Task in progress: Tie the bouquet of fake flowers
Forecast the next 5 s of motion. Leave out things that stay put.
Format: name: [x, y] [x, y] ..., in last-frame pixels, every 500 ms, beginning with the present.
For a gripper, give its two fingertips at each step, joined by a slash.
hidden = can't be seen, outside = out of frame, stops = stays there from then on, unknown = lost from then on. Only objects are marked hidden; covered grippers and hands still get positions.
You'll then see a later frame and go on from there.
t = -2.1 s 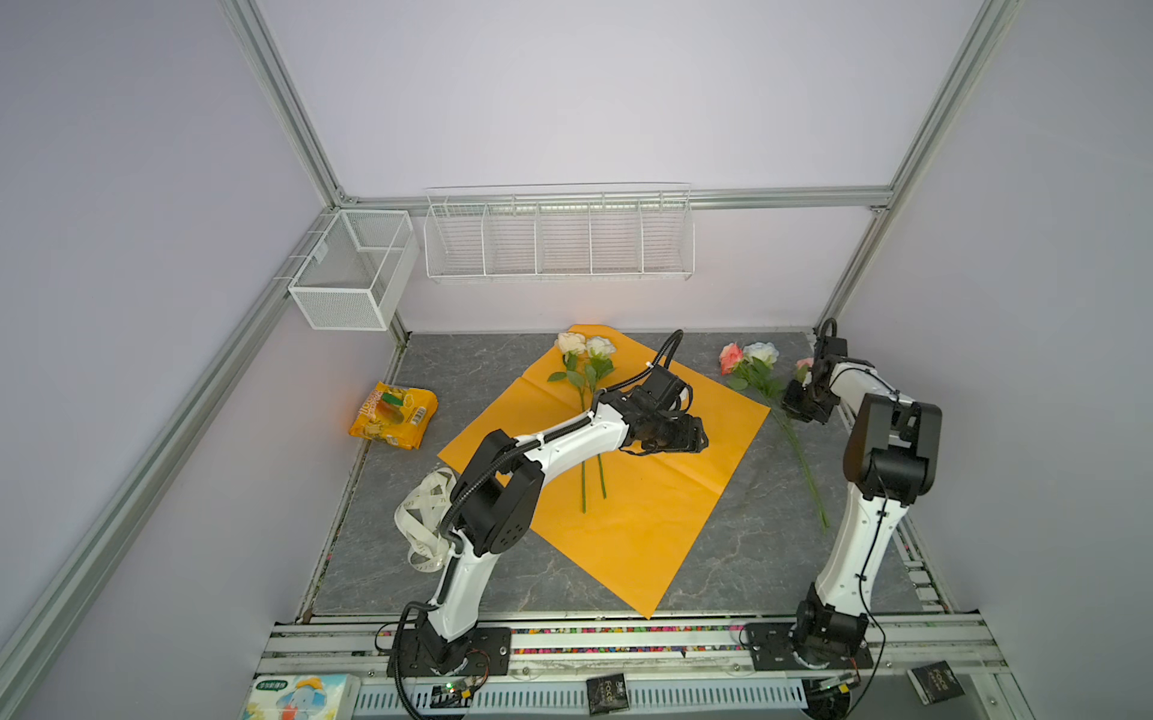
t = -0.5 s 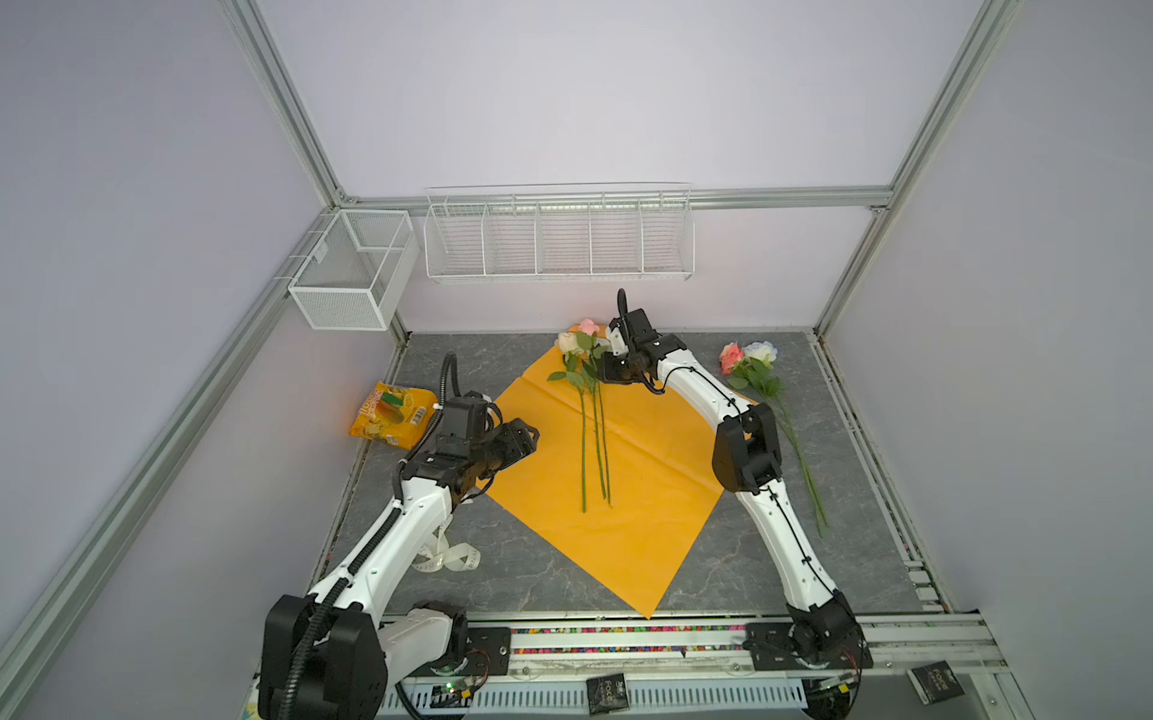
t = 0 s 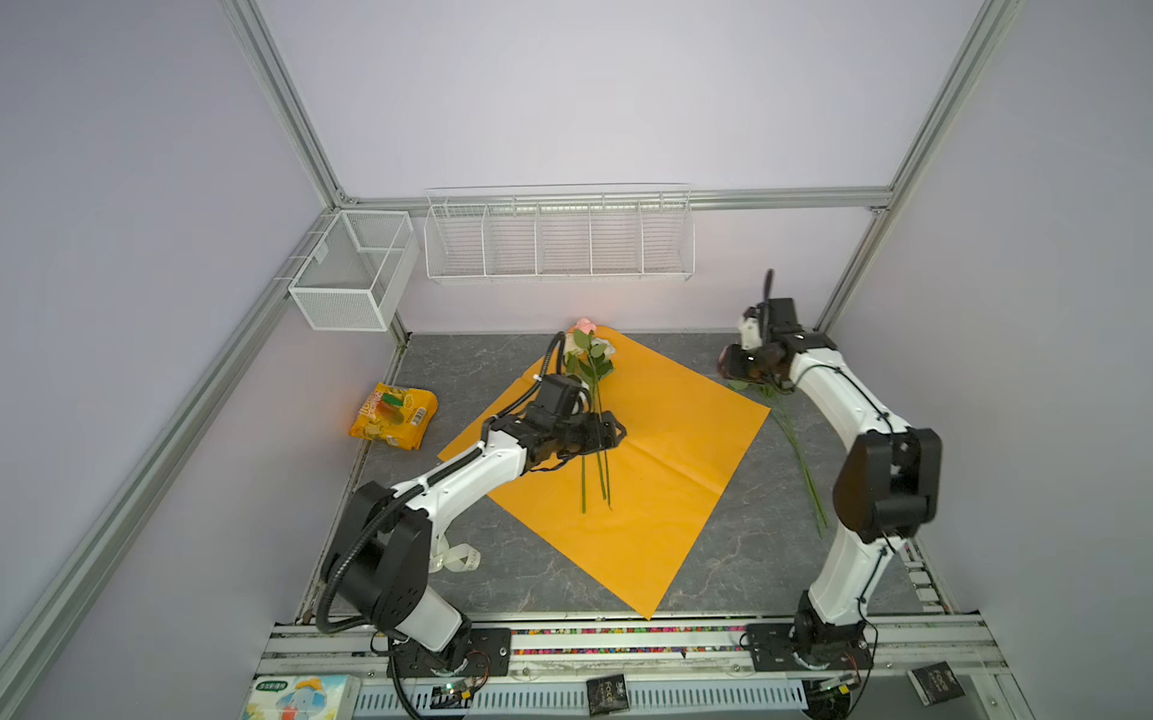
white rose: [787, 421] [787, 421] [793, 411] [799, 400] [726, 391] [624, 389] [621, 404] stops
coral pink rose: [778, 421] [778, 421] [778, 421] [778, 421] [778, 421] [778, 421] [778, 421] [778, 421] [779, 420] [782, 409] [751, 381]
left gripper: [620, 443]/[622, 425] [704, 452]/[703, 430] [701, 451]/[700, 428] [698, 450]/[698, 426] [635, 449]/[633, 424] [555, 448]/[549, 424] [577, 446]/[570, 424] [651, 443]/[646, 419] [711, 458]/[706, 434] [695, 455]/[692, 431] [623, 438]/[620, 413]
right gripper: [721, 365]/[728, 378] [773, 405]/[784, 414] [784, 396]/[793, 404] [795, 387]/[802, 395] [725, 377]/[730, 384] [624, 373]/[630, 378] [638, 384]/[649, 390] [726, 372]/[738, 381] [757, 397]/[768, 404] [762, 381]/[767, 386] [746, 359]/[752, 364]

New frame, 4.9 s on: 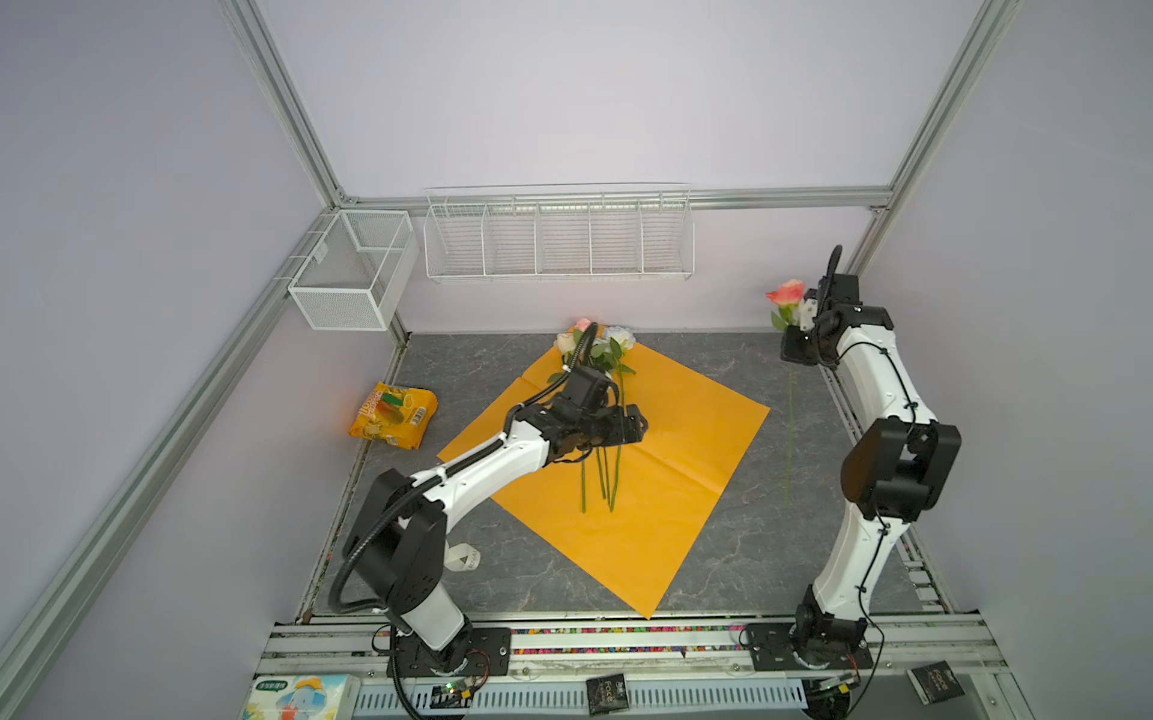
orange wrapping paper: [609, 463] [609, 463] [609, 463] [609, 463] [609, 463] [609, 463] [609, 463] [601, 454] [601, 448] [600, 440] [600, 433]
coral pink rose: [789, 376] [632, 395] [615, 397] [610, 401] [609, 401] [609, 401] [609, 401] [604, 394] stops
left gripper: [643, 437]/[641, 412] [560, 442]/[553, 418] [551, 452]/[545, 429] [557, 452]/[550, 430] [569, 488]/[561, 467] [568, 491]/[560, 470] [568, 496]/[560, 475] [563, 486]/[554, 466] [560, 486]/[551, 465] [557, 496]/[548, 473] [549, 507]/[555, 485]
right gripper: [784, 355]/[789, 360] [629, 371]/[635, 377] [613, 374]/[619, 380] [622, 383]/[632, 390] [632, 510]/[654, 525] [646, 552]/[662, 560] [655, 571]/[665, 577] [644, 561]/[653, 566] [642, 548]/[651, 553] [636, 526]/[645, 530] [635, 510]/[644, 514]

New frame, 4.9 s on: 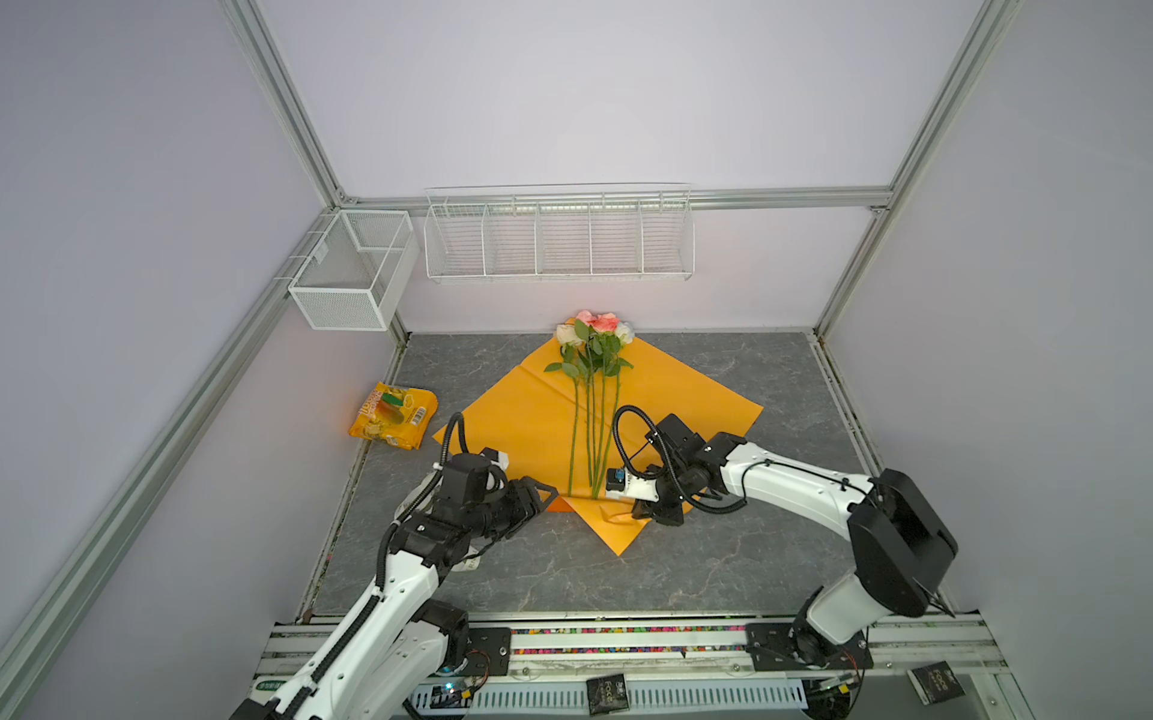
left gripper: [546, 508]/[551, 486] [561, 504]/[572, 483] [577, 501]/[592, 479] [577, 498]/[593, 475] [572, 503]/[588, 483] [565, 507]/[580, 489] [564, 508]/[578, 491] [562, 508]/[577, 493] [546, 496]/[559, 476] [507, 481]/[518, 462] [483, 465]/[493, 450]
right gripper: [634, 513]/[643, 517] [638, 499]/[646, 504] [642, 485]/[650, 490] [650, 490]/[659, 496] [632, 469]/[641, 474] [623, 453]/[631, 460] [591, 473]/[598, 479] [581, 482]/[588, 487] [585, 488]/[592, 494] stops

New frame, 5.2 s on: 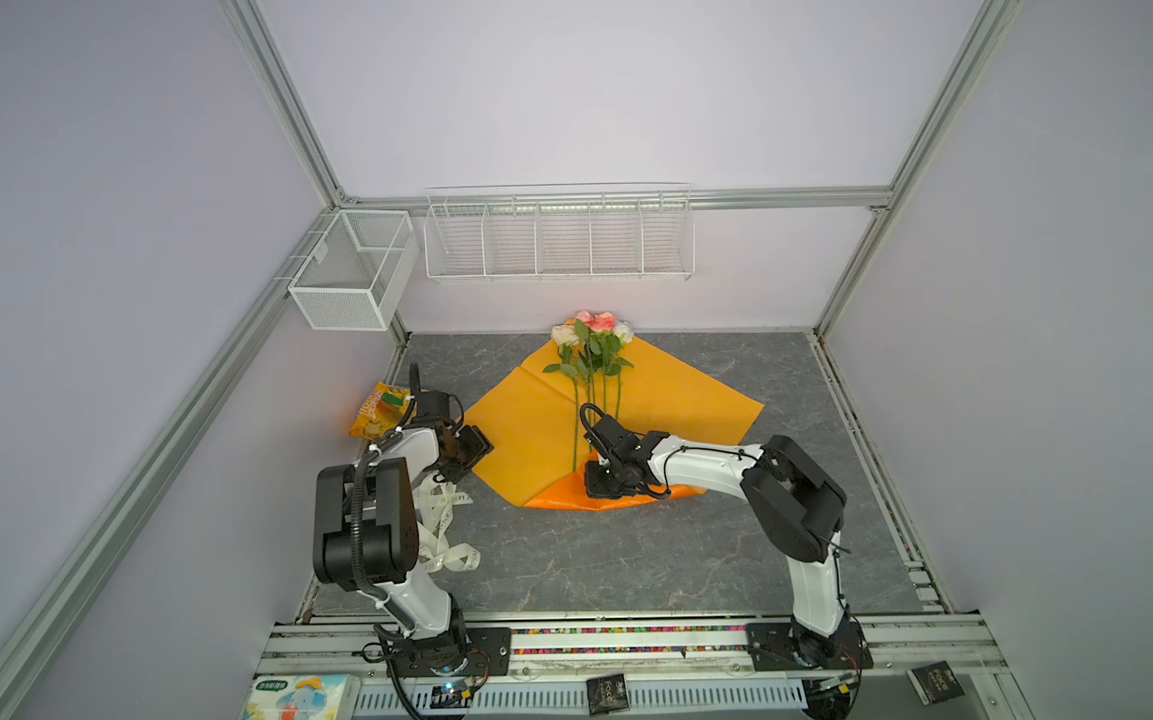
orange wrapping paper: [600, 425] [607, 424] [607, 422] [605, 421] [605, 421] [614, 421] [632, 418] [636, 422] [634, 427] stops
left gripper: [481, 459]/[490, 445] [500, 438]/[512, 425] [504, 428]/[519, 414] [500, 431]/[512, 417] [500, 438]/[508, 424] [520, 431]/[528, 419] [563, 422]/[566, 410] [566, 431]/[567, 419] [551, 436]/[553, 423] [537, 443]/[537, 430] [535, 455]/[535, 443]
right gripper: [585, 491]/[593, 497] [585, 491]/[593, 497] [585, 491]/[593, 497] [585, 491]/[593, 497] [585, 491]/[593, 497] [585, 491]/[593, 497] [584, 487]/[591, 492] [581, 483]/[588, 489] [571, 493]/[578, 499] [575, 502]/[582, 508] [564, 508]/[571, 513]

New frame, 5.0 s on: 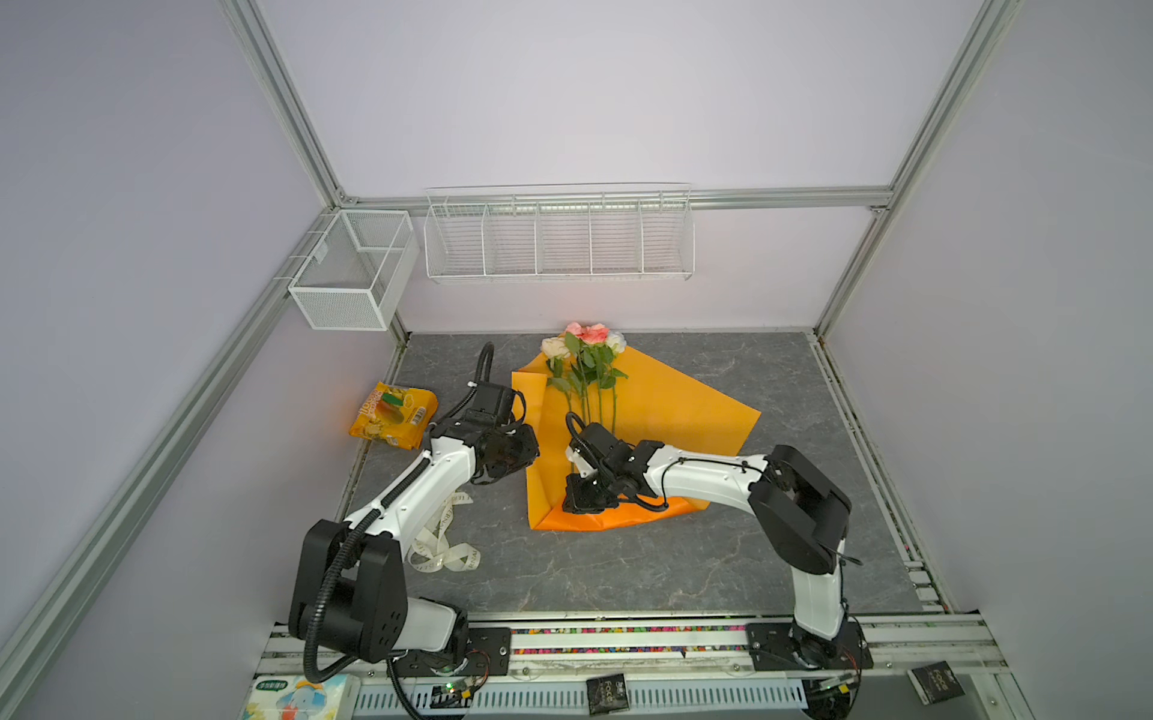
left gripper: [535, 455]/[535, 443] [535, 455]/[535, 443] [536, 455]/[536, 443] [545, 453]/[545, 441] [574, 443]/[576, 432] [597, 442]/[597, 432] [607, 441]/[607, 430] [609, 435]/[611, 424] [612, 427]/[617, 414] [585, 441]/[593, 428] [581, 456]/[590, 444]
right gripper: [564, 508]/[571, 513] [564, 521]/[571, 526] [570, 523]/[578, 528] [582, 506]/[589, 512] [586, 514]/[593, 519] [600, 505]/[608, 512] [611, 478]/[620, 490] [607, 475]/[615, 484] [615, 483]/[622, 490] [616, 486]/[623, 493] [619, 474]/[626, 485]

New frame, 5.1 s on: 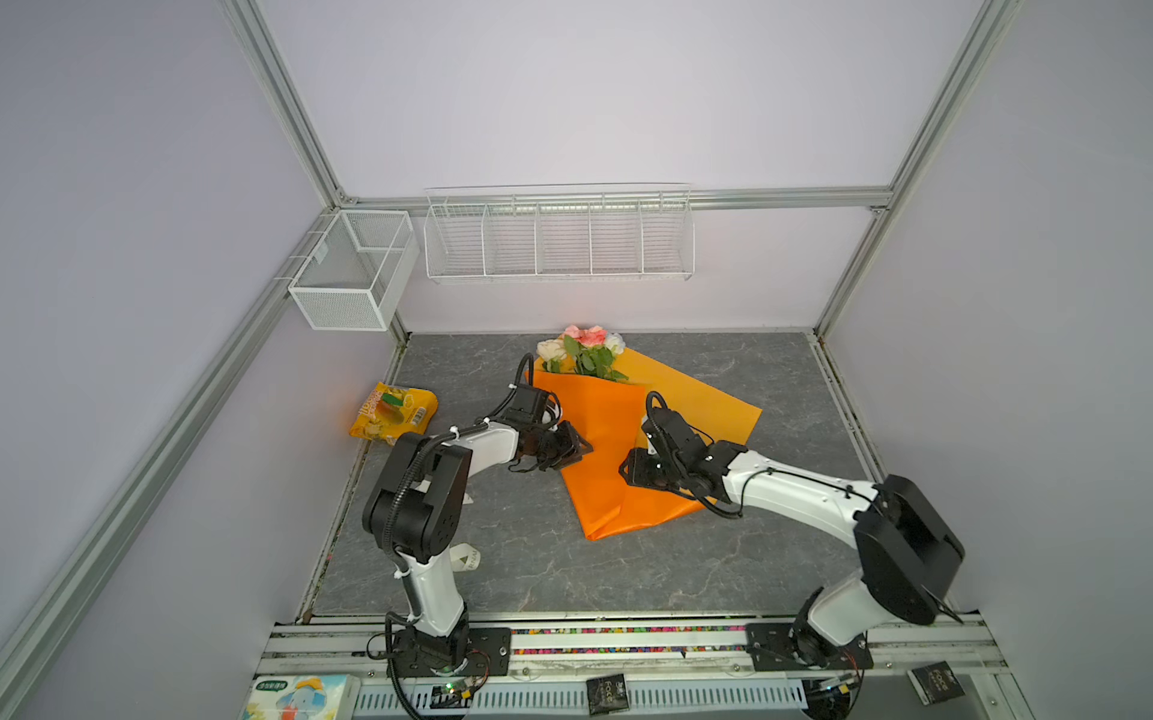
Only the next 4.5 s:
left gripper: [582, 459]/[591, 446] [584, 461]/[594, 446] [578, 446]/[589, 434] [559, 446]/[569, 434] [539, 420]/[549, 408] [527, 400]/[536, 387] [519, 387]/[528, 372] [534, 402]/[544, 389] [578, 451]/[589, 438] [620, 491]/[631, 480]
right gripper: [620, 472]/[627, 482] [594, 513]/[602, 520] [602, 522]/[609, 529] [602, 522]/[609, 529] [602, 522]/[609, 529] [601, 522]/[608, 528] [600, 522]/[607, 527] [600, 519]/[608, 525] [602, 512]/[609, 519] [680, 497]/[689, 508]

